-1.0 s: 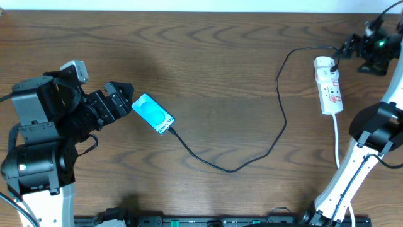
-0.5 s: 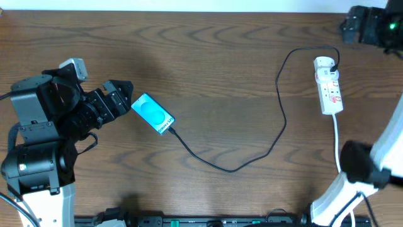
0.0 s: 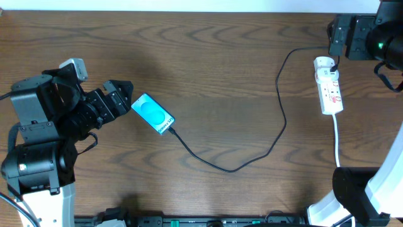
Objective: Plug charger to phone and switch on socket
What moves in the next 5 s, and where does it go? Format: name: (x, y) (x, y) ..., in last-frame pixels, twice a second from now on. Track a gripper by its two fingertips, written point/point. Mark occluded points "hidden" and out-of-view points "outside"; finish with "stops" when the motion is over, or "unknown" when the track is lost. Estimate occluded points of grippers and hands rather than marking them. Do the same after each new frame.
robot's left gripper: (104, 94)/(132, 84) (104, 94)/(132, 84) (104, 94)/(132, 84) (91, 136)/(125, 125) (94, 125)/(125, 121) (100, 133)/(127, 126) stops
robot's right gripper: (329, 28)/(379, 29) (330, 28)/(380, 29) (330, 28)/(380, 29) (330, 28)/(380, 29) (330, 28)/(380, 29) (330, 28)/(380, 29) (330, 28)/(380, 29) (330, 28)/(380, 29) (331, 13)/(381, 13) (306, 13)/(350, 10) (290, 87)/(327, 83)

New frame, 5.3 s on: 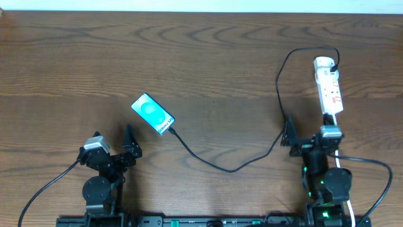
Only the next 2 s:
robot's right gripper: (287, 116)/(322, 115) (287, 130)/(320, 130) (289, 128)/(323, 128) stops

